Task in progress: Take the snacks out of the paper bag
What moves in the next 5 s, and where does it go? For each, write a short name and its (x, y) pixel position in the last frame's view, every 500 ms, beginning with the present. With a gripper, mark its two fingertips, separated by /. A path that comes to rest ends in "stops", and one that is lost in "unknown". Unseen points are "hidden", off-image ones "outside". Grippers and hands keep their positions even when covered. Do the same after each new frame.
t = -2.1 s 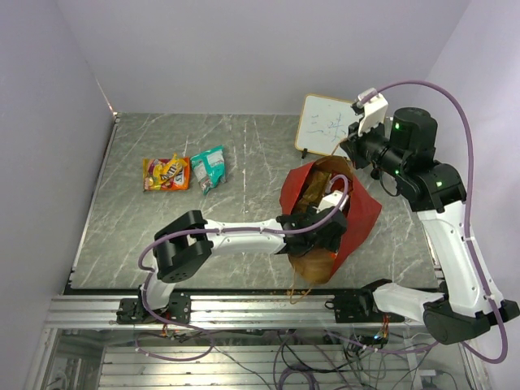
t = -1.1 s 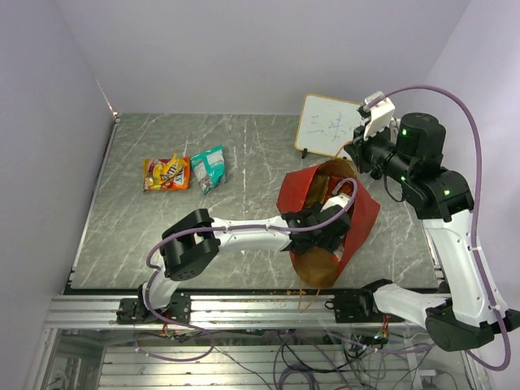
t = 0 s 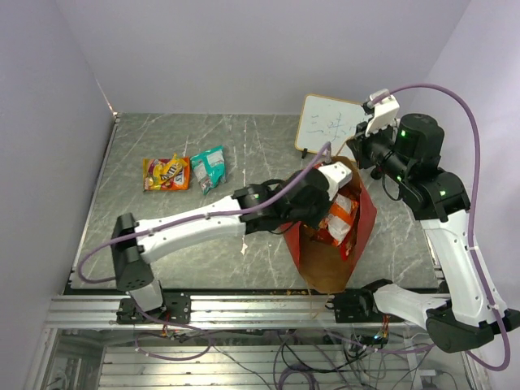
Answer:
red paper bag: (329, 225) (326, 214) (324, 214) (324, 214) (326, 209) (326, 213) stops
orange and white snack packet: (340, 218) (276, 149) (227, 142) (203, 150) (212, 156) (212, 158) (213, 160) (214, 161) stops
red Doritos bag: (332, 216) (332, 205) (332, 206) (333, 206) (333, 201) (335, 204) stops
small red snack packet: (348, 242) (335, 231) (338, 232) (339, 232) (333, 227) (337, 231) (339, 232) stops
robot's left gripper: (328, 214)/(328, 214) (276, 158)/(276, 158) (192, 130)/(192, 130) (199, 147)/(199, 147) (206, 156)/(206, 156) (206, 164)/(206, 164) (204, 171)/(207, 169) (201, 176)/(209, 172) (209, 185)/(213, 182) (212, 187)/(214, 186) (223, 184)/(224, 183)

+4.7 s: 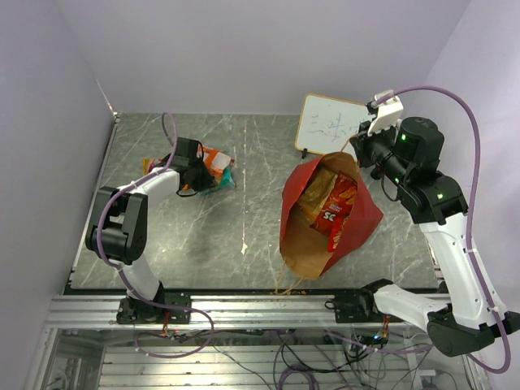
small red snack packet: (336, 232) (342, 235) (337, 233) (343, 236) (344, 237) (344, 238) (341, 237) (336, 236) (339, 234) (330, 231) (322, 232)
robot's left gripper: (217, 186)/(217, 185) (224, 188)/(225, 187) (211, 187)/(228, 178) (247, 184)/(265, 183) (311, 210)/(322, 218) (335, 221)/(340, 226) (326, 205)/(341, 212) (326, 201)/(344, 209) (341, 204)/(343, 205) (336, 199)/(336, 199) (328, 187)/(328, 187)

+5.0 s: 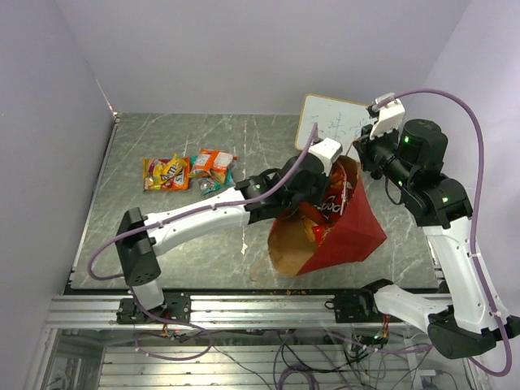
red paper bag: (325, 219) (324, 214) (323, 212) (323, 212) (323, 212) (321, 213) (316, 218) (314, 227) (314, 226) (317, 224) (316, 222)
red Doritos bag: (327, 197) (315, 173) (251, 127) (196, 186) (181, 226) stops
gold and teal chips bag: hidden (323, 203) (323, 201) (323, 200) (323, 200) (320, 200) (316, 204) (318, 212) (318, 213) (322, 210) (321, 209)
orange Kettle chips bag: (318, 213) (317, 205) (316, 201) (316, 201) (316, 201) (314, 201) (310, 207) (310, 219) stops
small red snack packet: (322, 232) hidden hidden hidden hidden hidden hidden (335, 240) (336, 239) stops
robot's left gripper: (327, 186)/(327, 186) (308, 163)/(308, 163) (239, 112)/(239, 112) (181, 176)/(181, 176) (172, 217)/(172, 217) (154, 218)/(181, 210) (174, 207)/(197, 197) (199, 201)/(222, 192) (252, 183)/(273, 186) (322, 217)/(327, 222) (316, 227)/(322, 232)
robot's right gripper: (355, 141)/(356, 141) (355, 139)/(356, 138) (353, 138)/(355, 137) (353, 138)/(354, 137) (352, 138)/(353, 137) (353, 138)/(354, 137) (309, 153)/(309, 152) (330, 159)/(331, 158) (331, 152)/(332, 151) stops

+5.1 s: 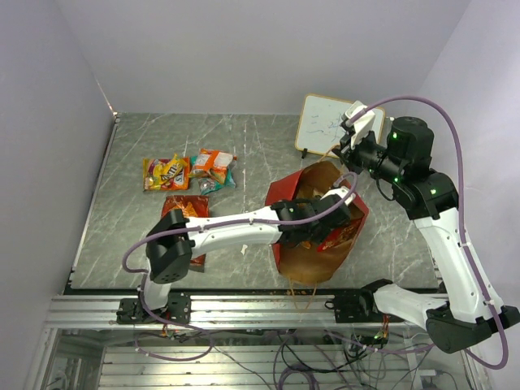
red paper bag: (315, 221) (315, 221) (317, 221) (318, 219) (320, 220) (319, 223) (319, 220) (320, 213) (321, 207) (321, 202) (321, 201)
gold and teal chips bag: (321, 209) (321, 209) (325, 209) (327, 209) (327, 211) (325, 206) (328, 199) (335, 189) (281, 169) (228, 156) (201, 195)
orange Kettle chips bag: (314, 219) (314, 219) (314, 219) (314, 218) (314, 219) (311, 222) (312, 219) (311, 209) (317, 201) (323, 195) (322, 195)
small red snack packet: (339, 236) (334, 236) (336, 235) (337, 234) (336, 236) (332, 239) (328, 237) (327, 230) hidden hidden hidden
robot's left gripper: (312, 224)/(322, 232) (296, 211)/(315, 225) (285, 204)/(304, 217) (290, 211)/(303, 221) (300, 215)/(300, 215) (312, 203)/(312, 203) (320, 188)/(320, 188) (328, 150)/(328, 150) (291, 102)/(291, 102) (221, 113)/(221, 113) (191, 163)/(191, 163)
robot's right gripper: (332, 148)/(333, 147) (334, 148)/(335, 147) (333, 148)/(333, 147) (332, 148)/(333, 148) (334, 145)/(335, 144) (342, 136)/(343, 135) (345, 132)/(346, 132) stops

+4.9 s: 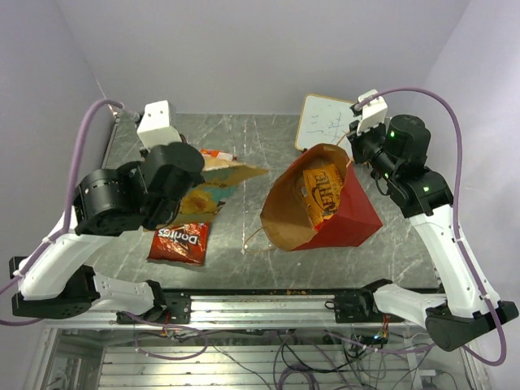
red paper bag: (321, 202) (319, 201) (319, 201) (319, 201) (319, 201) (319, 201) (319, 201) (320, 203) (320, 208) (322, 217) (323, 231)
red Doritos bag: (180, 230) (180, 230) (180, 231) (180, 232) (180, 232) (180, 232) (180, 233) (178, 237) (176, 240) stops
gold and teal chips bag: (203, 191) (189, 221) (185, 231) (188, 226) (188, 219) (188, 212) (187, 213) (187, 216) stops
orange Kettle chips bag: (323, 195) (322, 196) (322, 196) (322, 196) (322, 196) (322, 196) (322, 196) (322, 196) (322, 196) (323, 206) (322, 226)
small red snack packet: hidden (324, 223) (324, 223) (324, 223) (324, 223) (324, 223) (324, 223) (325, 224) (326, 225) (331, 232) (340, 241)
robot's left gripper: (193, 156)/(193, 156) (176, 192)/(176, 192) (180, 201)/(180, 201) (170, 195)/(170, 195) (160, 188)/(170, 185) (166, 191)/(193, 180) (195, 222)/(219, 214) (184, 243)/(210, 235) (208, 197)/(232, 189) (267, 191)/(290, 195) (303, 203)/(321, 225)
robot's right gripper: (348, 134)/(349, 133) (347, 137)/(349, 136) (347, 138)/(348, 137) (348, 137)/(349, 137) (348, 137)/(350, 136) (349, 137)/(350, 136) (348, 137)/(349, 136) (347, 139)/(348, 138) (344, 142)/(345, 141) (347, 149)/(348, 149) (336, 149)/(337, 148)

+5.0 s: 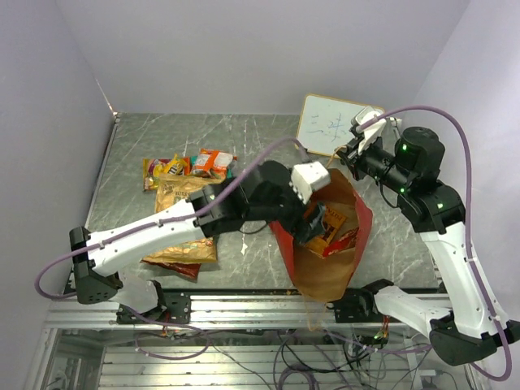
red paper bag: (323, 232) (323, 229) (323, 229) (322, 229) (321, 227) (321, 225) (319, 222) (319, 225) (318, 225) (316, 219) (314, 218)
orange Kettle chips bag: (322, 227) (320, 217) (319, 214) (320, 214) (321, 213) (320, 210) (319, 205) (319, 214) (321, 219) (319, 212) (315, 203)
small red snack packet: (341, 242) (338, 241) hidden (335, 241) hidden (332, 236) (330, 232) (335, 230) (334, 230) (329, 227) hidden
robot's left gripper: (307, 206)/(323, 229) (326, 224)/(331, 240) (314, 227)/(320, 248) (311, 217)/(317, 240) (312, 219)/(316, 243) (309, 214)/(312, 231) (314, 214)/(314, 214) (320, 200)/(320, 200) (335, 190)/(335, 190) (339, 190)/(341, 194) (313, 201)/(319, 224)
robot's right gripper: (336, 149)/(337, 148) (332, 150)/(333, 149) (332, 150)/(333, 149) (332, 150)/(333, 149) (331, 150)/(332, 149) (330, 149)/(331, 148) (330, 148)/(331, 147) (330, 148)/(331, 147) (325, 144)/(326, 143) stops

